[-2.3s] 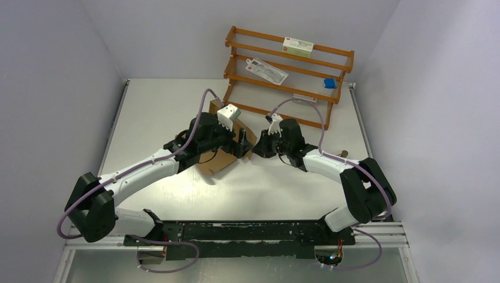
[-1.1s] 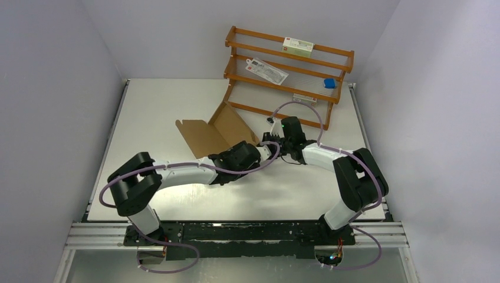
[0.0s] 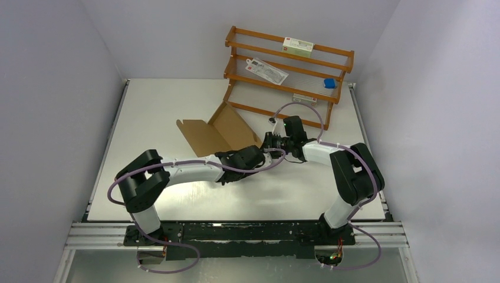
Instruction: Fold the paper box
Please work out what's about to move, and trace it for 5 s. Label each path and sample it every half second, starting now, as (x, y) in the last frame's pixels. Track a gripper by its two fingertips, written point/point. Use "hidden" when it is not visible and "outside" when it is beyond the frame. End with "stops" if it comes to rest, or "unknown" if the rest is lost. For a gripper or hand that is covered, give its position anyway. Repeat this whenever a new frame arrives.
robot's left gripper: (233, 157)/(237, 169) (234, 157)/(237, 169) (237, 156)/(239, 163) (236, 155)/(237, 158) (234, 153)/(237, 158) (236, 152)/(239, 158) (236, 145)/(242, 159) (241, 150)/(244, 165) (234, 159)/(235, 172) (234, 163)/(234, 166) (234, 157)/(234, 157)

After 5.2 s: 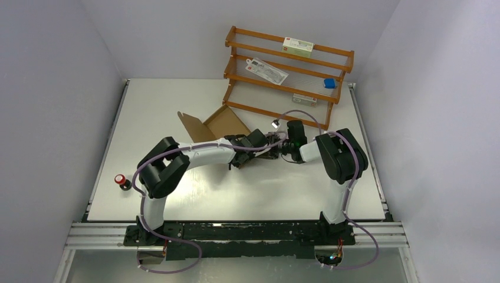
brown cardboard box: (221, 135) (222, 135) (221, 134) (220, 136) (219, 137) (215, 140) (215, 141) (213, 143) (210, 144) stops
robot's left gripper: (232, 154)/(233, 155) (229, 151)/(233, 156) (221, 130)/(234, 137) (210, 135)/(224, 140) (216, 141)/(233, 148) (216, 145)/(229, 148) (220, 149)/(229, 151) (223, 152)/(234, 156) (224, 149)/(238, 159) (225, 149)/(238, 158) (222, 144)/(235, 148)
robot's right gripper: (252, 155)/(252, 155) (253, 154)/(253, 154) (254, 146)/(255, 146) (258, 140)/(258, 140) (255, 139)/(256, 139) (252, 140)/(252, 140) (249, 145)/(250, 145) (248, 143)/(248, 142) (246, 144)/(246, 144) stops

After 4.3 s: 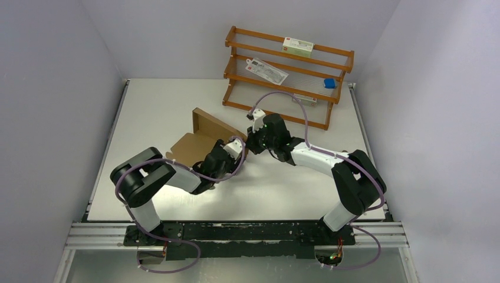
robot's left gripper: (226, 148)/(240, 159) (224, 145)/(236, 151) (223, 148)/(235, 152) (224, 149)/(232, 150) (225, 149)/(233, 151) (225, 149)/(233, 151) (226, 148)/(234, 150) (229, 148)/(236, 149) (224, 144)/(235, 146) (208, 147)/(216, 147) (212, 151)/(220, 150)
robot's right gripper: (245, 145)/(245, 144) (245, 146)/(245, 146) (244, 146)/(244, 146) (242, 142)/(244, 140) (238, 135)/(240, 133) (237, 138)/(238, 137) (237, 136)/(237, 135) (240, 133)/(240, 133) (236, 130)/(237, 130) stops

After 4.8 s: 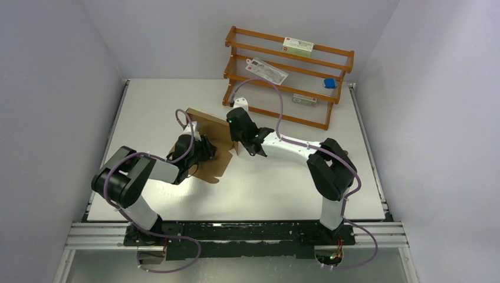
brown cardboard box: (205, 145) (212, 148) (218, 152) (222, 153) (221, 152) (220, 154) (219, 156) (217, 159) (211, 161) (207, 162) (207, 162)
robot's left gripper: (209, 149)/(217, 148) (222, 155)/(229, 155) (224, 157)/(230, 156) (225, 158)/(230, 156) (225, 158)/(230, 156) (225, 158)/(230, 156) (226, 158)/(231, 157) (224, 160)/(230, 159) (220, 159)/(231, 154) (205, 145)/(211, 136) (207, 143)/(210, 135)
robot's right gripper: (235, 130)/(235, 129) (239, 126)/(240, 126) (243, 133)/(245, 133) (250, 147)/(253, 146) (247, 149)/(250, 148) (239, 150)/(244, 147) stops

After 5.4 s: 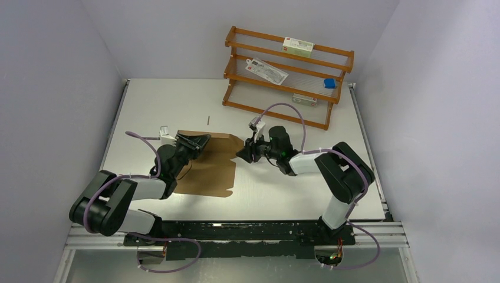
brown cardboard box: (207, 162) (202, 161) (205, 161) (207, 162) (208, 164) (205, 164) (202, 163) (200, 163) (199, 163) (196, 162) (194, 159)
robot's left gripper: (208, 137)/(209, 134) (208, 136)/(208, 135) (211, 137)/(211, 137) (215, 139)/(215, 139) (216, 141)/(216, 141) (212, 141)/(212, 141) (212, 144)/(212, 143) (217, 143)/(225, 137) (220, 141)/(228, 138) (219, 141)/(222, 141) (220, 141)/(220, 141)
robot's right gripper: (236, 154)/(240, 149) (231, 157)/(233, 155) (236, 150)/(237, 149) (237, 145)/(238, 145) (237, 146)/(238, 145) (235, 147)/(238, 145) (231, 143)/(232, 142) (230, 143)/(231, 142) (229, 143)/(230, 143) (227, 145)/(229, 144) (222, 144)/(225, 141)

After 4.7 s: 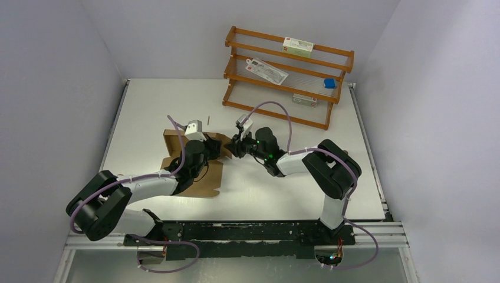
brown cardboard box: (195, 162) (193, 157) (194, 156) (195, 155) (195, 155) (196, 156) (200, 159) (204, 147) (206, 138) (202, 145) (199, 151)
robot's left gripper: (220, 141)/(221, 141) (220, 141)/(220, 141) (219, 141)/(221, 140) (196, 136)/(207, 130) (199, 136)/(202, 130) (202, 131)/(202, 130) (207, 134)/(207, 134) (213, 142)/(214, 140) (203, 127)/(205, 118) (203, 121)/(204, 119) (202, 125)/(202, 125)
robot's right gripper: (224, 145)/(227, 142) (222, 143)/(225, 140) (221, 141)/(221, 141) (223, 141)/(223, 141) (223, 141)/(223, 141) (225, 140)/(225, 140) (227, 137)/(227, 136) (234, 133)/(234, 133) (231, 136)/(231, 136) stops

